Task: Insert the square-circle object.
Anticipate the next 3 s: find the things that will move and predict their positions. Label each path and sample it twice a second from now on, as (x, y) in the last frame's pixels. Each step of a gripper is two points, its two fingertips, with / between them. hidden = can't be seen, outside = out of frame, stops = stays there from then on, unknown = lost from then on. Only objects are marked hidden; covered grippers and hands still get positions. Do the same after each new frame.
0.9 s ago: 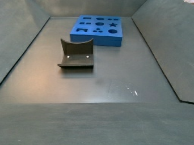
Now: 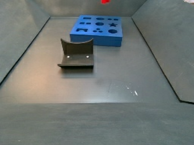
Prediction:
red square-circle peg: (105, 1) (106, 2) (107, 4) (110, 6) (112, 8) (113, 9) (115, 10)
robot gripper: outside outside outside outside (113, 3)/(112, 2) (114, 6)/(114, 4) (116, 9)/(115, 7)

